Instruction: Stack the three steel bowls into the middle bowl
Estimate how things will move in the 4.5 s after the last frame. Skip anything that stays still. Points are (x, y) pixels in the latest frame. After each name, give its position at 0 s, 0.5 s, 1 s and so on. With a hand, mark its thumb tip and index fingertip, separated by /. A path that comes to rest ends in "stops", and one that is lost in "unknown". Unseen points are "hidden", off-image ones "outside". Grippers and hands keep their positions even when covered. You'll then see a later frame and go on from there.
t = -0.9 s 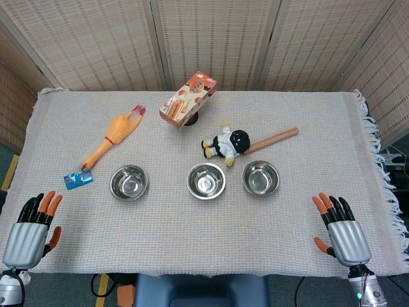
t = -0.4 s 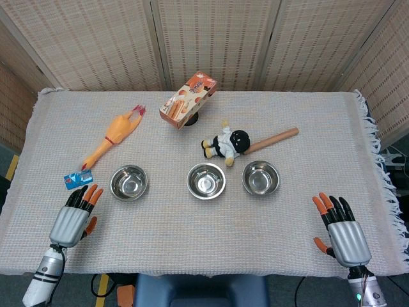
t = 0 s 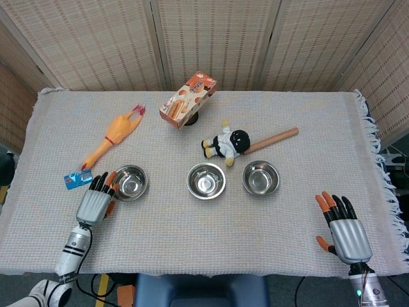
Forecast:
steel bowl: (128, 183) (132, 173) (185, 175) (203, 179) (206, 180) stops
steel bowl: (261, 178) (261, 178) (261, 178) (261, 178) (261, 178) (261, 178) (254, 175) (220, 176) (206, 180) (206, 180)
left robot hand: (113, 203)/(117, 185) (125, 192)/(127, 182) (174, 193)/(179, 184) (189, 197)/(202, 178) (156, 208)/(170, 183) (79, 218)/(81, 188) (72, 218)/(72, 188) (68, 217)/(66, 187) (64, 219)/(62, 188) (61, 224)/(61, 193)
right robot hand: (318, 238)/(317, 196) (320, 238)/(319, 196) (323, 237)/(324, 194) (325, 236)/(328, 193) (304, 225)/(300, 185) (270, 201)/(264, 183) (261, 196)/(257, 181) (231, 197)/(224, 179) (240, 204)/(227, 170) (305, 216)/(305, 176)

